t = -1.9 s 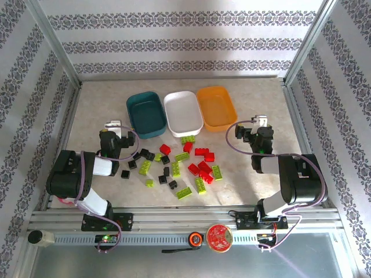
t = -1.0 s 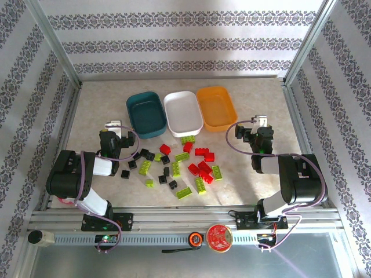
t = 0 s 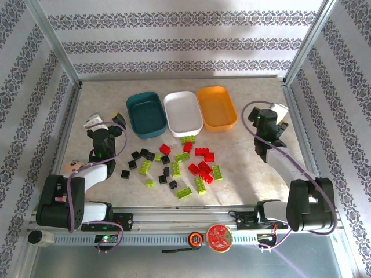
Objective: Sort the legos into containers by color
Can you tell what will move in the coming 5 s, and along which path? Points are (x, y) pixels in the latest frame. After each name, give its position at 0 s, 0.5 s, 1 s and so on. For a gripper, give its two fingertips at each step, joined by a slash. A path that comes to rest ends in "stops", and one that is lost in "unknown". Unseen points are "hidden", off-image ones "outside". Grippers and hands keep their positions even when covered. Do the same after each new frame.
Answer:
orange container: (217, 108) (217, 108) (217, 108) (217, 108) (217, 108) (217, 109) (222, 112) stops
robot's left gripper: (97, 123)/(115, 114) (108, 120)/(114, 109) (130, 107)/(133, 97) (116, 116)/(132, 106) (115, 120)/(132, 111) (119, 117)/(134, 108) (120, 116)/(135, 107) (119, 115)/(133, 105) (119, 119)/(133, 109) (128, 119)/(138, 112) (137, 113)/(150, 104)
robot's right gripper: (260, 110)/(279, 121) (245, 117)/(260, 129) (226, 107)/(243, 113) (211, 109)/(228, 112) (198, 110)/(211, 111) (200, 114)/(205, 115) (201, 115)/(211, 118) (173, 104)/(187, 103) (158, 110)/(171, 109) (179, 105)/(193, 105) (193, 116)/(206, 116)

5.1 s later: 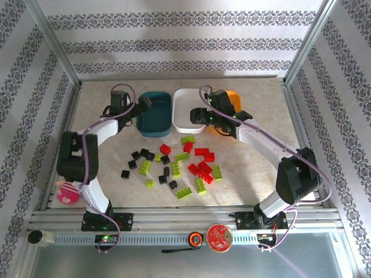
small red lego: (209, 157) (209, 157) (209, 157) (209, 157) hidden hidden hidden (217, 122) hidden hidden hidden
robot's left gripper: (133, 112)/(147, 103) (108, 104)/(124, 93) (110, 118)/(124, 107) (110, 112)/(125, 101) (115, 122)/(130, 112) (115, 129)/(130, 119) (119, 144)/(133, 132) (123, 160)/(138, 152) (117, 182)/(131, 175) (120, 178)/(132, 172) (120, 177)/(130, 173)
robot's right gripper: (193, 115)/(208, 116) (200, 137)/(214, 137) (203, 156)/(217, 155) (203, 158)/(215, 157) (206, 156)/(214, 156) (218, 130)/(226, 131) (219, 116)/(228, 118) (213, 115)/(226, 117) (214, 121)/(227, 124) stops

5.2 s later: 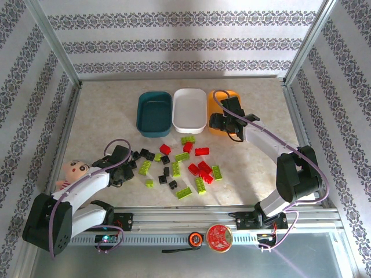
robot's left gripper: (121, 177)/(129, 174) (127, 163)/(134, 161) (146, 123)/(152, 121) (148, 116)/(161, 111) (140, 128)/(156, 121) (136, 141)/(152, 134) (135, 141)/(151, 134) (134, 141)/(151, 134) (132, 143)/(149, 135) (128, 150)/(145, 142) (128, 163)/(141, 158)
robot's right gripper: (214, 122)/(226, 124) (214, 122)/(227, 125) (213, 127)/(226, 130) (214, 141)/(228, 143) (197, 152)/(213, 152) (194, 151)/(210, 149) (194, 151)/(206, 149) (200, 141)/(211, 141) (220, 108)/(230, 111) (218, 106)/(233, 110) (214, 115)/(229, 118)

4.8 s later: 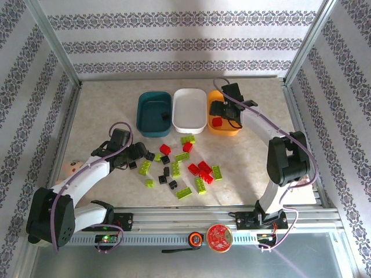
small black lego: (132, 164) hidden hidden hidden hidden (154, 119) (152, 116) stops
robot's left gripper: (129, 157)/(143, 151) (127, 168)/(138, 163) (128, 164)/(136, 160) (130, 159)/(135, 157) (142, 118)/(146, 115) (146, 113)/(158, 107) (143, 133)/(159, 126) (135, 154)/(151, 147) (135, 156)/(151, 149) (133, 155)/(149, 148) (131, 155)/(148, 149)
robot's right gripper: (215, 110)/(230, 113) (214, 117)/(230, 120) (211, 117)/(226, 120) (212, 118)/(227, 120) (212, 122)/(228, 124) (207, 137)/(223, 138) (197, 146)/(213, 145) (184, 146)/(200, 148) (182, 144)/(195, 147) (187, 147)/(194, 148) (197, 139)/(202, 140)

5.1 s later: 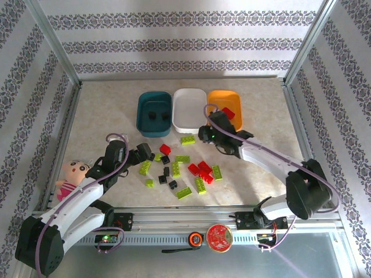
robot's left gripper: (131, 155)/(148, 148) (131, 153)/(148, 146) (135, 153)/(152, 147) (128, 155)/(142, 149) (129, 155)/(139, 150) (131, 155)/(136, 152) (143, 117)/(148, 115) (149, 112)/(161, 108) (143, 124)/(160, 117) (135, 151)/(152, 144) (135, 152)/(152, 145)
robot's right gripper: (202, 132)/(208, 133) (222, 111)/(228, 113) (217, 110)/(232, 114) (214, 118)/(229, 121) (213, 117)/(228, 120) (214, 118)/(229, 121) (214, 121)/(229, 124) (209, 134)/(225, 135) (196, 145)/(212, 144) (180, 145)/(198, 142) (181, 142)/(198, 139)

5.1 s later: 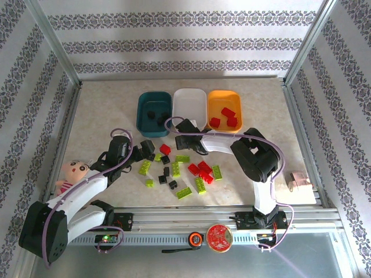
robot's left gripper: (135, 152)/(152, 145) (135, 151)/(151, 145) (133, 152)/(150, 145) (133, 155)/(150, 149) (146, 149)/(161, 146) (157, 150)/(171, 151) (159, 150)/(171, 152) (159, 151)/(171, 153) (163, 148)/(171, 150) (192, 123)/(200, 125) (219, 110)/(229, 111)
robot's right gripper: (181, 142)/(198, 140) (185, 144)/(196, 142) (182, 117)/(193, 116) (186, 115)/(202, 116) (190, 119)/(207, 120) (202, 129)/(220, 131) (204, 129)/(222, 132) (204, 129)/(222, 132) (210, 130)/(228, 133) (238, 124)/(256, 132) (237, 131)/(255, 139)

